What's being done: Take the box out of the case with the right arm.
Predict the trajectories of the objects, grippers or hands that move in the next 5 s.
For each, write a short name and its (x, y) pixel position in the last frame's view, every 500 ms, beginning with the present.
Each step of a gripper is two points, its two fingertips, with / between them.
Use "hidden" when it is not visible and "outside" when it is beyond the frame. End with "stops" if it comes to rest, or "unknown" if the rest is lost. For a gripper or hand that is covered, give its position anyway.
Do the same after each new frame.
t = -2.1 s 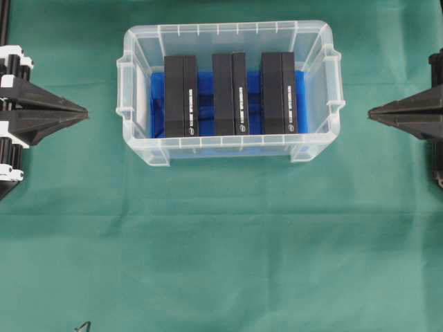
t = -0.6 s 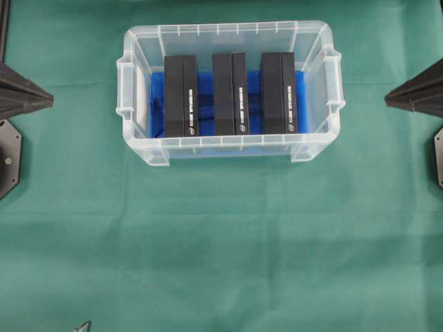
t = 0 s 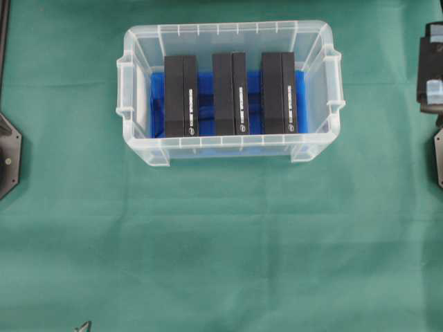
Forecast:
robot's left gripper: (4, 132)/(3, 138) (3, 132)/(3, 138) (3, 132)/(3, 138) (3, 132)/(2, 138) (3, 132)/(3, 138) (3, 132)/(2, 138) (3, 132)/(3, 138) (8, 134)/(8, 140) outside stops
robot's right gripper: outside outside outside (432, 77)/(435, 77) (424, 58)/(427, 57) (410, 62)/(438, 59) (398, 58)/outside (398, 58)/outside (356, 59)/(410, 60) (251, 69)/(306, 66) (202, 77)/(256, 73)

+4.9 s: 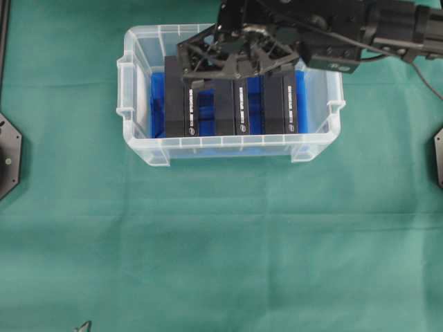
robot's right gripper: (204, 75)/(258, 72) (203, 74)/(257, 69) (203, 74)/(257, 70) (203, 74)/(256, 70) (200, 76)/(253, 72) (200, 76)/(252, 73) (202, 82)/(253, 78) (204, 92)/(252, 90) (202, 103)/(248, 103) (209, 104)/(242, 105) (209, 103)/(242, 103)

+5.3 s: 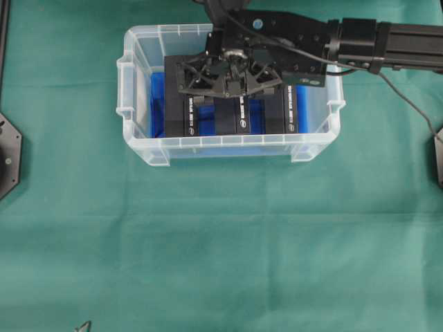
black camera box: (232, 93) (235, 83) (238, 73) (238, 71) (238, 71) (238, 71) (238, 72) (234, 117) (241, 196) (245, 222) (244, 227)
robot's right gripper: (212, 94)/(247, 94) (211, 66)/(251, 67) (215, 56)/(257, 58) (215, 56)/(257, 57) (215, 56)/(257, 57) (215, 55)/(257, 57) (215, 56)/(258, 57) (209, 103)/(253, 104) (214, 187)/(260, 188) (221, 221)/(267, 220) (221, 222)/(264, 222)

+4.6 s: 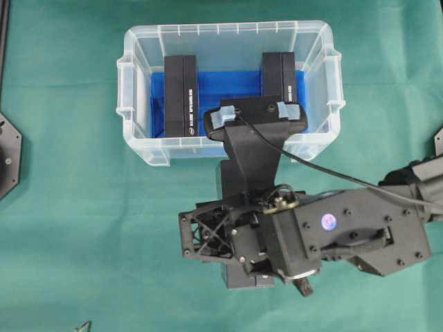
black camera box: (245, 223) (244, 228) (243, 232) (242, 235) stops
robot's right gripper: (221, 220)/(267, 220) (221, 223)/(263, 224) (219, 234)/(256, 236) (223, 235)/(257, 236) (216, 235)/(263, 237) (216, 234)/(263, 237) (220, 223)/(273, 227) (220, 215)/(274, 217) (275, 214)/(331, 216) (357, 211)/(412, 211) (382, 206)/(436, 206)

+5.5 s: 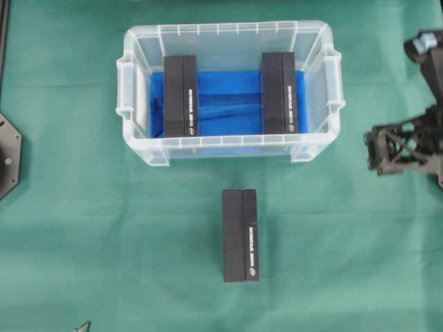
robot's right gripper: (378, 151)/(431, 152) (382, 87)/(435, 85) (380, 73)/(433, 73) (380, 74)/(432, 73) (344, 70)/(395, 70) (266, 67)/(317, 65) (176, 80)/(227, 77) (148, 89)/(199, 85) stops

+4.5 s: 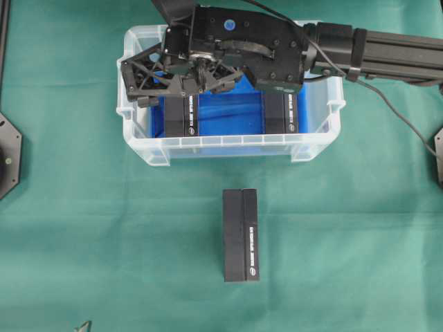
black camera box: (181, 98) (181, 98) (181, 98) (181, 98) (181, 98) (181, 98) (182, 98) (184, 98) (185, 98) (194, 96) (191, 86)
robot's right gripper: (147, 89)/(199, 86) (147, 88)/(199, 86) (146, 88)/(198, 86) (150, 93)/(201, 90) (156, 95)/(204, 92) (155, 99)/(201, 96) (155, 100)/(201, 97) (161, 100)/(198, 99) (163, 100)/(199, 99) (172, 96)/(208, 95) (168, 77)/(208, 77)

